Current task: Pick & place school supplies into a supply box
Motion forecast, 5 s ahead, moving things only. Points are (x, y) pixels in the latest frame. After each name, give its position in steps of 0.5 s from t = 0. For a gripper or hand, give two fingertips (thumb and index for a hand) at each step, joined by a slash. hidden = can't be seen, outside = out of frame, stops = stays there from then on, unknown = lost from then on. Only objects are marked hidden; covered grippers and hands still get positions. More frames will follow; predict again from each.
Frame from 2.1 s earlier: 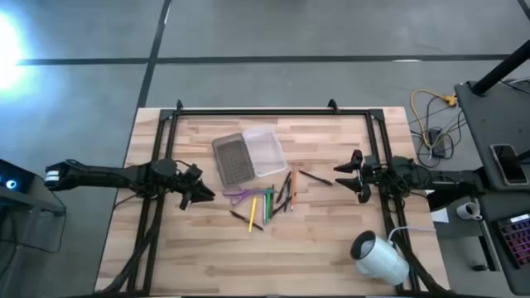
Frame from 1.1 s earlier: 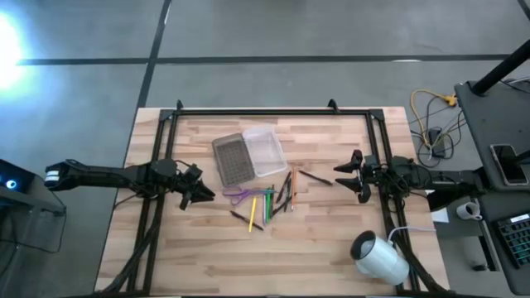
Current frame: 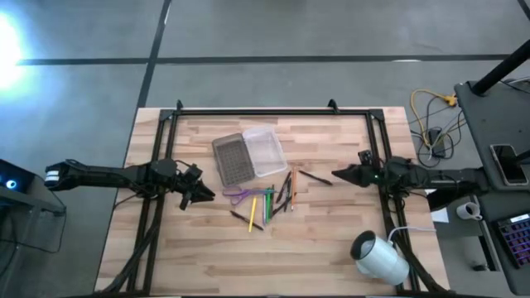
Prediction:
robot's left gripper: (215, 198)/(214, 201) (215, 197)/(214, 201) (218, 188)/(217, 190) (210, 175)/(206, 177) (224, 161)/(222, 162) (230, 177)/(231, 180) (230, 181)/(230, 186) (230, 181)/(231, 191) (234, 185)/(235, 194) (235, 192)/(236, 201) (238, 193)/(240, 202)
robot's right gripper: (333, 173)/(331, 172) (332, 157)/(333, 160) (329, 157)/(330, 160) (328, 156)/(330, 158) (328, 156)/(330, 158) (328, 156)/(330, 158) (328, 158)/(330, 160) (328, 159)/(330, 160) (328, 163)/(332, 163) (327, 160)/(329, 159) (321, 156)/(325, 153)

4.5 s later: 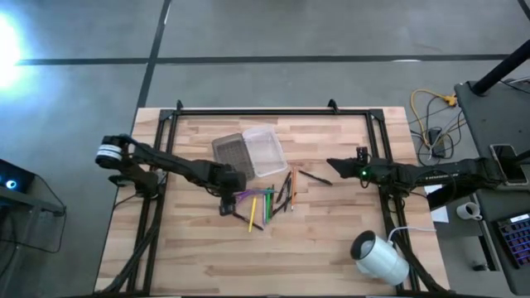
purple scissors: (246, 195) (246, 195) (246, 194) (247, 193) (251, 192) (254, 180) (256, 161) (259, 146) (263, 148) stops
human hand: outside outside outside outside outside outside outside outside (228, 296)/(220, 291) (240, 296)/(237, 284) outside
robot's left gripper: (235, 192)/(236, 201) (238, 193)/(240, 202) (236, 195)/(237, 201) (236, 196)/(236, 200) (241, 196)/(241, 199) (246, 170)/(246, 172) (244, 135)/(242, 137) (251, 134)/(250, 136) (256, 136)/(255, 138) (259, 133)/(256, 138) (258, 126)/(256, 133)
robot's right gripper: (327, 160)/(329, 159) (321, 156)/(325, 153) (311, 159)/(317, 154) (305, 161)/(311, 156) (305, 160)/(311, 155) (307, 157)/(313, 151) (314, 150)/(319, 144) (314, 149)/(319, 144) (314, 147)/(320, 143) (313, 149)/(318, 145) (316, 154)/(323, 150)

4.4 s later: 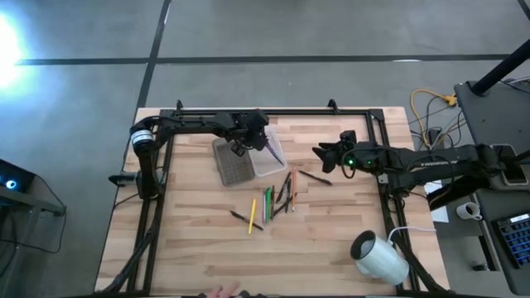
black pen: (316, 178) (316, 178) (316, 178) (316, 178) (316, 178) (316, 178) (313, 174) (296, 161) (279, 149) (273, 146) (274, 143)
robot's left gripper: (259, 133)/(256, 137) (259, 127)/(256, 134) (252, 126)/(254, 133) (256, 136)/(258, 142) (254, 143)/(257, 149) (256, 142)/(259, 147) (255, 142)/(258, 147) (248, 147)/(252, 152) (235, 146)/(239, 149) (229, 145)/(233, 147) (229, 146)/(232, 148)
robot's right gripper: (313, 148)/(318, 145) (313, 151)/(319, 147) (323, 163)/(330, 158) (319, 180)/(325, 173) (316, 185)/(322, 178) (314, 182)/(319, 175) (318, 178)/(318, 178) (303, 173)/(303, 173) (278, 151)/(278, 151) (270, 149)/(271, 148) (273, 140)/(275, 139)

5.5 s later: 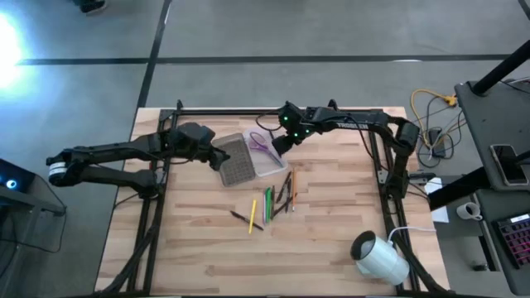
black pen: (247, 220) (247, 220) (247, 220) (247, 219) (247, 218) (245, 219) (242, 212) (252, 170) (259, 153) (263, 154) (266, 155)
lavender pen: (264, 207) (264, 207) (264, 207) (264, 204) (264, 201) (264, 198) stops
robot's left gripper: (227, 154)/(230, 157) (230, 186)/(230, 193) (235, 205)/(233, 212) (243, 215)/(240, 222) (244, 215)/(243, 220) (243, 218)/(243, 219) (235, 215)/(235, 216) (244, 164)/(244, 165) (259, 142)/(259, 143) (263, 143)/(261, 145) (259, 140)/(257, 145)
robot's right gripper: (282, 146)/(286, 143) (295, 152)/(298, 147) (308, 163)/(312, 158) (314, 167)/(318, 162) (315, 167)/(318, 163) (315, 167)/(318, 163) (314, 167)/(317, 163) (314, 165)/(316, 161) (316, 156)/(319, 154) stops

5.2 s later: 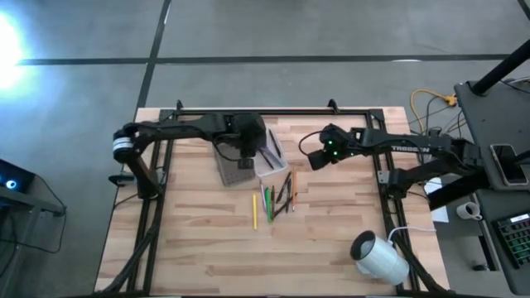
orange pencil: (294, 189) (294, 189) (294, 189) (294, 189) (294, 189) (294, 189) (294, 189) (294, 188) (289, 179) (272, 149) (268, 148)
robot's left gripper: (257, 144)/(257, 149) (254, 150)/(257, 154) (240, 172)/(244, 175) (229, 173)/(232, 175) stops
robot's right gripper: (315, 160)/(318, 159) (311, 173)/(315, 171) (309, 180)/(316, 179) (301, 179)/(309, 179) (297, 188)/(304, 186) (293, 189)/(299, 187) (293, 188)/(299, 187) (296, 189)/(298, 188) (290, 179)/(290, 179) (273, 144)/(273, 144) (265, 144)/(266, 144)

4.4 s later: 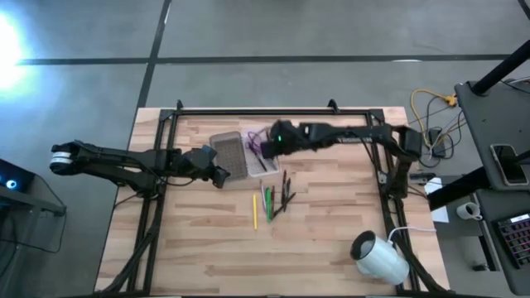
robot's left gripper: (227, 172)/(230, 174) (227, 171)/(231, 172) (227, 171)/(231, 172) (228, 174)/(231, 176) (228, 182)/(230, 184) (227, 187)/(229, 190) (226, 188)/(230, 189) (242, 195)/(247, 197) (252, 197)/(257, 199) (248, 199)/(258, 202) (249, 204)/(259, 206)
robot's right gripper: (274, 149)/(274, 149) (266, 145)/(267, 145) (265, 142)/(269, 141) (267, 161)/(273, 156) (283, 191)/(287, 183) (290, 194)/(298, 191) (298, 196)/(304, 192) (316, 189)/(323, 185) stops

